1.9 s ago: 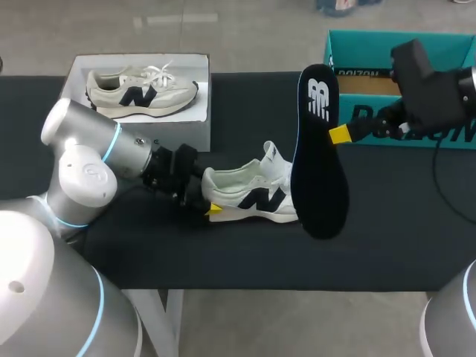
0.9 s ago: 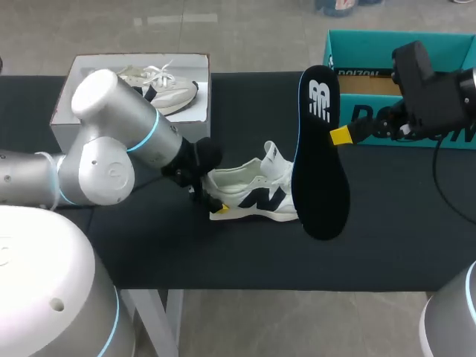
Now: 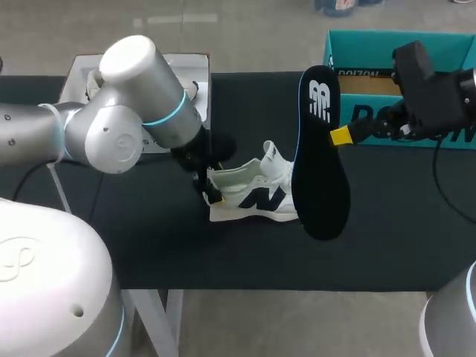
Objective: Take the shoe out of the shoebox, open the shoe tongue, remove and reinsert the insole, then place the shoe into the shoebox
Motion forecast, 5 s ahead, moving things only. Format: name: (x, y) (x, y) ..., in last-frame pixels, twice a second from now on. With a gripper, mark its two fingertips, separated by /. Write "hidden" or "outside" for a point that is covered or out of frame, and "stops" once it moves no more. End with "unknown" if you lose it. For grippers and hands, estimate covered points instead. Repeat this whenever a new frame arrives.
white sneaker with black logo: (266, 192) (266, 192) (266, 192) (266, 192) (266, 192) (266, 192) (266, 192) (266, 192) (264, 189) (255, 179) (252, 172)
left gripper: (225, 202)/(225, 171) (221, 198)/(223, 166) (217, 194)/(221, 161) (215, 192)/(220, 159) (215, 190)/(220, 157) (229, 183)/(233, 154) (247, 178)/(250, 156) (254, 173)/(257, 163) (252, 170)/(255, 165) (251, 155)/(255, 151) (254, 146)/(259, 144)

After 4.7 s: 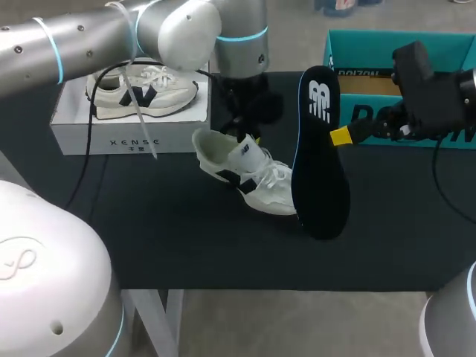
white sneaker with black logo: (251, 174) (253, 170) (255, 166) (258, 166) (264, 173) (269, 178) stops
black and blue insole: (320, 155) (320, 155) (320, 155) (320, 155) (320, 155) (320, 155) (320, 155) (321, 153) (328, 146) (329, 130) (329, 112)
left gripper: (251, 145)/(257, 141) (256, 147)/(261, 145) (260, 150)/(265, 149) (262, 152)/(271, 153) (261, 156)/(281, 157) (260, 154)/(291, 154) (259, 131)/(295, 117) (258, 110)/(292, 82) (259, 99)/(284, 63) (262, 97)/(284, 60) (266, 96)/(287, 60)
right gripper: (332, 138)/(333, 141) (332, 138)/(333, 141) (332, 138)/(333, 141) (332, 138)/(333, 141) (332, 138)/(333, 141) (332, 138)/(333, 141) (332, 138)/(333, 141) (334, 136)/(335, 139) (343, 129)/(344, 132) (344, 111)/(346, 115) (343, 90)/(345, 95)

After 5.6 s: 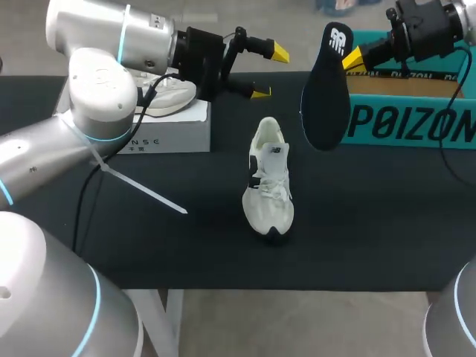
black and blue insole: (328, 89) (321, 85) (313, 80) (306, 75) (308, 73) (305, 70) (301, 75) (300, 74) (300, 74) (300, 74) (294, 76)
left gripper: (271, 94)/(289, 61) (279, 94)/(294, 64) (288, 93)/(298, 67) (297, 92)/(303, 70) (297, 83)/(300, 77) (295, 81)/(297, 75) (290, 83)/(293, 78) (290, 83)/(293, 77) (290, 83)/(293, 77) (291, 80)/(293, 75) (288, 77)/(289, 71)
right gripper: (343, 65)/(345, 71) (334, 62)/(336, 67) (325, 59)/(327, 64) (315, 56)/(318, 60) (318, 53)/(321, 57) (325, 40)/(338, 64) (328, 29)/(347, 63) stops

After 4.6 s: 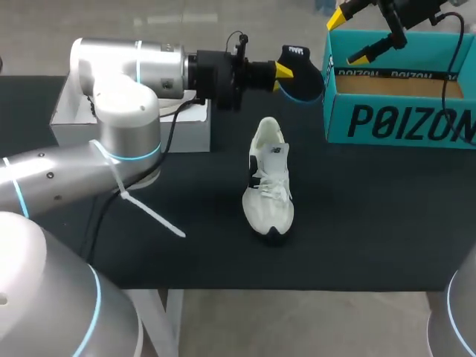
black and blue insole: (300, 74) (292, 77) (292, 72) (287, 80) (288, 78) (293, 82) (300, 87) (309, 86) (304, 76) (305, 74) (306, 72)
left gripper: (291, 80)/(293, 74) (287, 76)/(287, 69) (286, 66)/(285, 60) (282, 70)/(280, 64) (282, 66)/(280, 64) (284, 63)/(283, 64) (287, 60)/(286, 64) (296, 57)/(295, 62) (292, 47)/(291, 52) (295, 46)/(293, 51) (297, 44)/(295, 49)
right gripper: (328, 29)/(348, 63) (328, 29)/(348, 63) (328, 29)/(348, 63) (328, 29)/(348, 63) (328, 29)/(348, 63) (327, 23)/(351, 55) (325, 15)/(355, 47) (318, 11)/(356, 36) (313, 13)/(357, 32) (308, 17)/(354, 32) (298, 22)/(348, 33)

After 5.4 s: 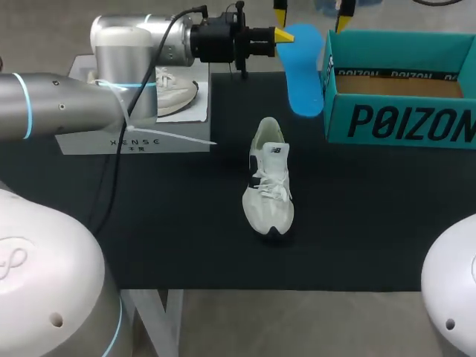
black and blue insole: (301, 68) (296, 65) (291, 69) stops
left gripper: (295, 39)/(293, 44) (289, 36)/(287, 41) (284, 40)/(283, 45) stops
right gripper: (283, 27)/(337, 33) (286, 29)/(339, 36) (278, 29)/(330, 35) (273, 31)/(326, 34) (272, 31)/(325, 34) (271, 30)/(325, 33) (291, 28)/(343, 36) (311, 25)/(362, 39) (317, 23)/(365, 43) (341, 16)/(378, 49) (349, 16)/(374, 54)

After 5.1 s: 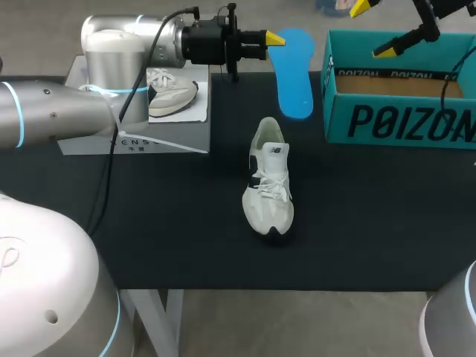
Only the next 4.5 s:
black and blue insole: (292, 71) (292, 71) (292, 71) (292, 71) (292, 71) (293, 69) (292, 55) (291, 44) (295, 32) (297, 24)
left gripper: (286, 42)/(284, 48) (286, 42)/(284, 48) (286, 42)/(284, 48) (286, 42)/(284, 48) (286, 42)/(284, 48) (286, 40)/(285, 45) (286, 23)/(285, 28) (286, 14)/(285, 18) (289, 8)/(287, 12) (291, 4)/(289, 7)
right gripper: (351, 16)/(373, 56) (365, 23)/(373, 68) (367, 26)/(366, 72) (362, 30)/(356, 73) (361, 27)/(355, 71) stops

